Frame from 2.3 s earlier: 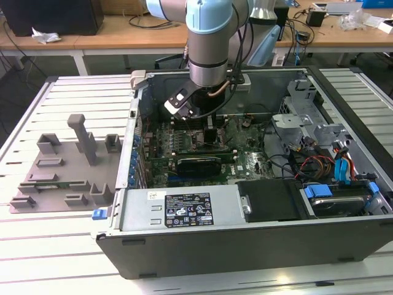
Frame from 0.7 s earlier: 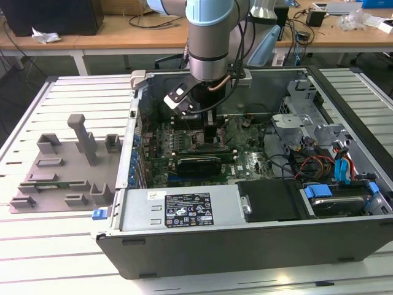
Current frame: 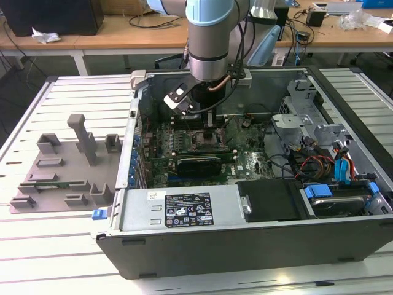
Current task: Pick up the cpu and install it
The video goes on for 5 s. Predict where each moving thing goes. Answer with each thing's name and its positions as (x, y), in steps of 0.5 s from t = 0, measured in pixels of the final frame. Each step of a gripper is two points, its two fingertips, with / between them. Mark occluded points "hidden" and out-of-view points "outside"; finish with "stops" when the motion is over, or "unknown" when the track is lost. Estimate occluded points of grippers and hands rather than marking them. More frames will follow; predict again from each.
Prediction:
gripper: (208, 139)/(208, 137) (208, 138)/(208, 137) (208, 139)/(208, 139) (208, 139)/(208, 139) (208, 139)/(208, 139) (208, 137)/(208, 137) (209, 130)/(209, 130) (209, 126)/(209, 126) stops

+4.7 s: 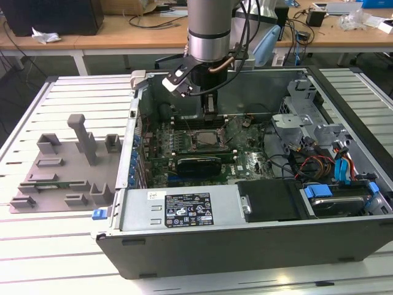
gripper: (209, 126)/(209, 126) (209, 125)/(209, 125) (209, 122)/(209, 122) (210, 117)/(210, 117) (210, 116)/(210, 116) (210, 116)/(210, 116) (214, 116)/(214, 116) (220, 116)/(220, 116) (228, 116)/(228, 115) (237, 115)/(237, 115) (247, 116)/(246, 116)

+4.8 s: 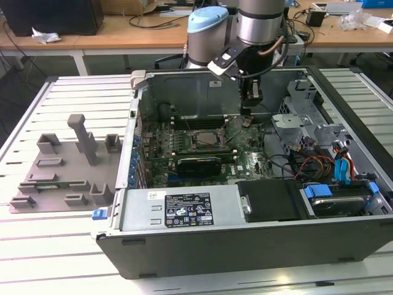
metal CPU socket cover: (232, 130) (232, 130) (232, 130) (232, 130) (232, 130) (230, 130) (225, 128) (221, 128) (214, 131) (206, 138) (206, 138)
gripper: (243, 115)/(243, 115) (248, 117)/(248, 117) (249, 121)/(249, 121) (248, 124)/(248, 124) (247, 125)/(247, 125) (246, 125)/(245, 125) (239, 126)/(239, 125) (230, 126)/(230, 126) (224, 126)/(224, 126) (222, 126)/(222, 126) (220, 127)/(220, 127)

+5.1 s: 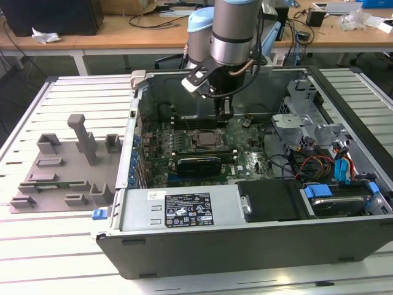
gripper: (219, 128)/(219, 127) (218, 129)/(218, 129) (215, 130)/(215, 130) (211, 131)/(211, 131) stops

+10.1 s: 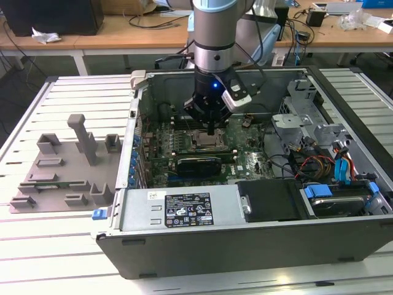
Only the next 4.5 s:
gripper: (211, 134)/(211, 134) (211, 135)/(210, 135) (208, 136)/(208, 136) (204, 138)/(204, 138) (199, 139)/(199, 139) (197, 140)/(197, 140) (196, 141)/(196, 141) (196, 141)/(195, 141) (196, 139)/(195, 139) (196, 136)/(195, 136)

